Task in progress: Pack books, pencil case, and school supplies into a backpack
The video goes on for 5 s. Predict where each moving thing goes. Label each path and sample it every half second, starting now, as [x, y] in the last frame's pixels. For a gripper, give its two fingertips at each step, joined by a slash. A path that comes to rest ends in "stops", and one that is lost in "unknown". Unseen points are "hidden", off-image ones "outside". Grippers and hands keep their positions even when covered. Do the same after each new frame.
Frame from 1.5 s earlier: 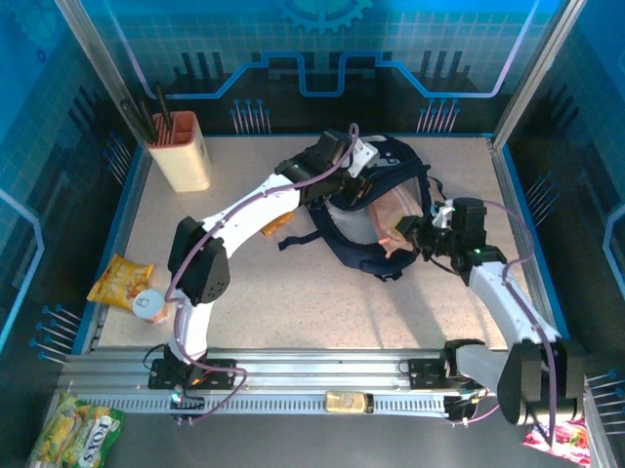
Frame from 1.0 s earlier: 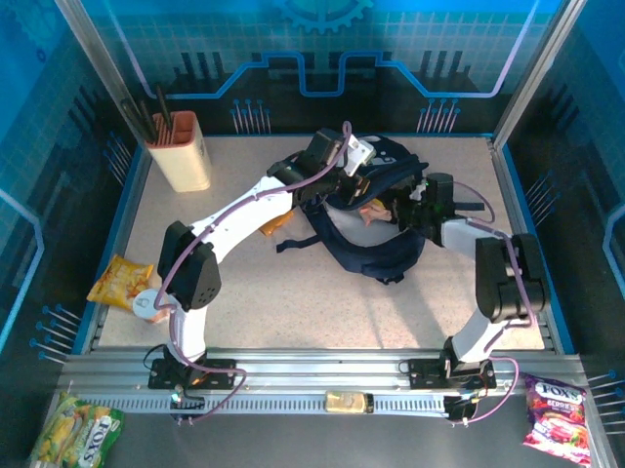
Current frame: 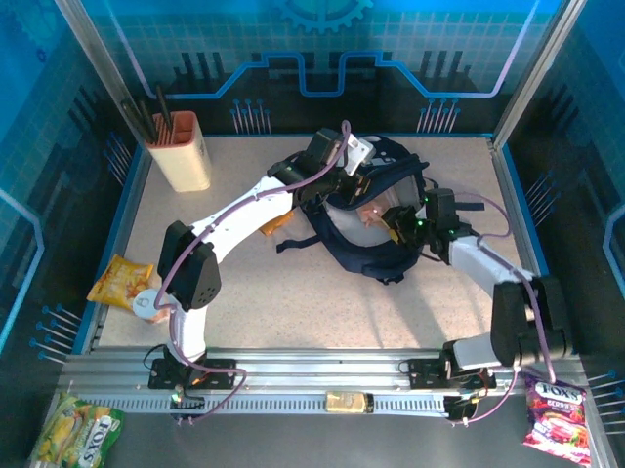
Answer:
navy blue backpack: [363, 206] [364, 205] [364, 205] [364, 205] [364, 205] [364, 205] [365, 205] [364, 202] [357, 192] stops
left gripper: [353, 200]/[351, 202] [362, 201]/[354, 203] [370, 202]/[358, 204] [363, 199]/[347, 204] [345, 193]/[328, 203] [327, 187]/[308, 201] [323, 181]/[300, 200] [320, 183]/[306, 195] [312, 186]/[301, 196] [310, 188]/[299, 198] [308, 191]/[298, 199]
right gripper: [383, 223]/[392, 209] [396, 225]/[405, 210] [409, 227]/[418, 212] [406, 226]/[415, 212] [392, 224]/[402, 210] [379, 221]/[388, 208] [370, 221]/[380, 208] [368, 214]/[377, 201] [374, 195]/[382, 182] [354, 207]/[359, 192] [313, 218]/[313, 203]

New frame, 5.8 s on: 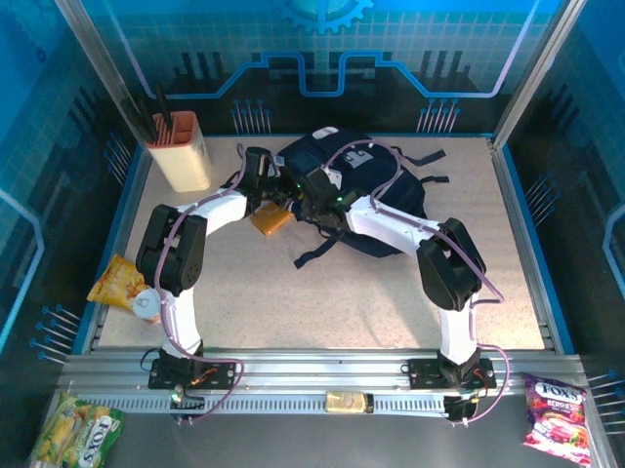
navy blue backpack: [353, 192] [353, 192] [356, 193] [356, 193] [356, 193] [356, 192] [347, 187] [333, 185] [326, 186] stops
left gripper: [307, 192]/[298, 200] [307, 192]/[298, 200] [312, 189]/[302, 198] [314, 187]/[303, 197] [314, 187]/[303, 197] [314, 184]/[302, 195] [300, 179]/[284, 197] [293, 185]/[276, 208] [295, 197]/[281, 218] stops
right gripper: [301, 214]/[299, 202] [302, 212]/[301, 208] [318, 219]/[317, 215] [333, 228]/[333, 224] [338, 234]/[338, 230] [350, 241]/[350, 237] [348, 238]/[347, 234] [329, 234]/[327, 230] [315, 234]/[313, 229] stops

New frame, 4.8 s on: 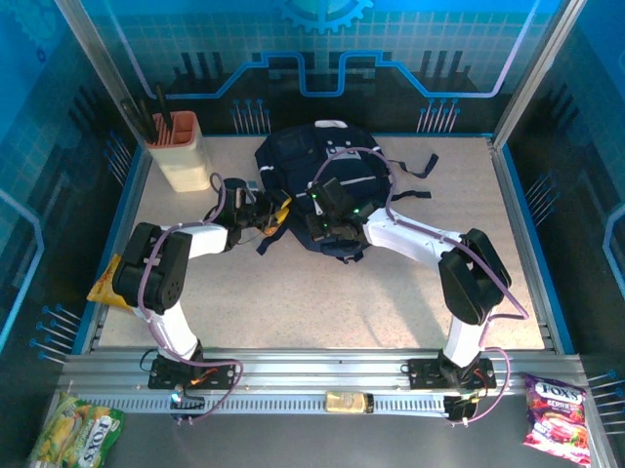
navy blue backpack: [326, 186] [326, 187] [326, 187] [329, 188] [336, 190] [343, 193] stops
left gripper: [290, 199]/[279, 221] [291, 201]/[282, 219] [292, 203]/[284, 217] [291, 202]/[282, 215] [286, 199]/[274, 214] [280, 195]/[266, 212] [286, 198]/[270, 219] [301, 207]/[286, 227] [304, 209]/[292, 222] stops
right gripper: [313, 233]/[311, 228] [314, 235]/[312, 230] [315, 236]/[313, 231] [317, 238]/[315, 233] [320, 242]/[319, 237] [323, 246]/[322, 241] [321, 244]/[320, 238] [314, 238]/[313, 233] [327, 242]/[326, 238] [355, 246]/[354, 241] [364, 230]/[364, 224]

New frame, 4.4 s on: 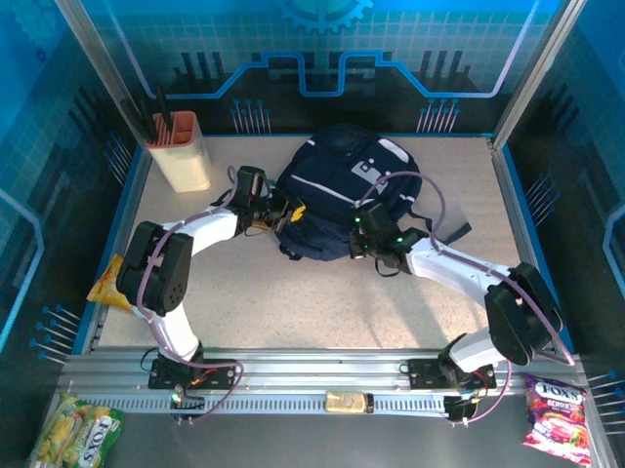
left gripper: [304, 207]/[293, 220] [302, 207]/[291, 220] [300, 207]/[288, 220] [299, 208]/[287, 220] [299, 208]/[287, 220] [299, 208]/[287, 220] [300, 208]/[287, 220] [300, 207]/[287, 219] [302, 209]/[284, 226] [318, 217]/[308, 223] [342, 237]/[331, 239]
right gripper: [353, 250]/[352, 245] [362, 233]/[362, 228] [372, 217]/[373, 211] [357, 209]/[359, 197] [349, 210]/[352, 197] [343, 223]/[343, 210] [338, 228]/[337, 216] [325, 243]/[323, 235] [353, 233]/[355, 225] [355, 220]/[365, 208] [358, 216]/[371, 204]

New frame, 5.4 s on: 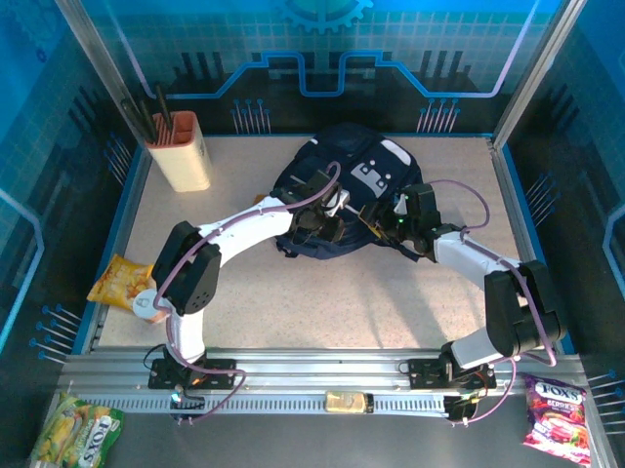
navy blue backpack: [347, 191] [347, 190] [347, 190] [349, 190] [353, 194] [358, 200] [362, 206] stops
left gripper: [337, 239]/[329, 240] [336, 240]/[331, 241] [335, 241]/[332, 241] [319, 231]/[315, 232] [318, 230]/[315, 231] [337, 239]/[333, 240] [355, 248]/[351, 249] [347, 239]/[342, 241] [333, 225]/[327, 228] [318, 212]/[311, 215] [276, 206]/[269, 210]
right gripper: [359, 216]/[373, 203] [359, 216]/[374, 203] [357, 217]/[368, 206] [364, 216]/[371, 209] [375, 217]/[379, 212] [382, 220]/[387, 215] [389, 224]/[394, 218] [391, 223]/[397, 216] [392, 221]/[398, 213] [393, 218]/[399, 211] [380, 208]/[388, 195]

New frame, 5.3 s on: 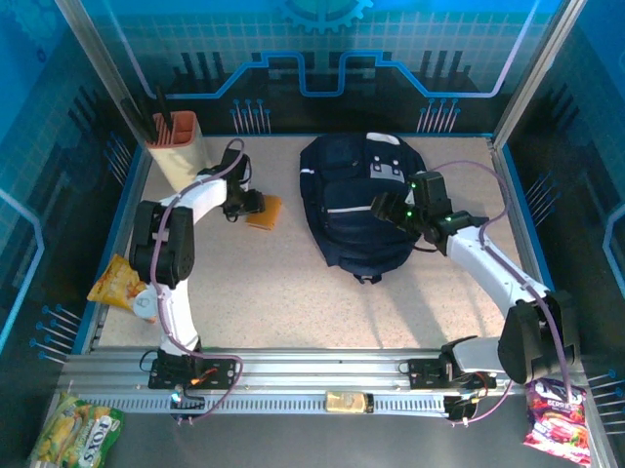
orange-brown wallet: [264, 212] [267, 214] [269, 230] [271, 247] [271, 251] [287, 235] [314, 209] [390, 206] [437, 209] [437, 212] [435, 214]
left gripper: [262, 208]/[254, 212] [262, 211]/[255, 214] [262, 228]/[254, 233] [263, 246]/[253, 251] [261, 250]/[252, 255] [268, 236]/[259, 242] [280, 214]/[272, 218] [338, 228]/[329, 234] [372, 236]/[362, 242] [366, 230]/[356, 235] [358, 221]/[353, 224]
right gripper: [371, 211]/[379, 196] [353, 210]/[360, 195] [317, 226]/[321, 211] [280, 242]/[282, 228] [272, 245]/[274, 236] [291, 234]/[292, 227] [321, 214]/[322, 208] [389, 218]/[392, 212] [432, 224]/[436, 218] [432, 227]/[436, 221] [430, 229]/[434, 223]

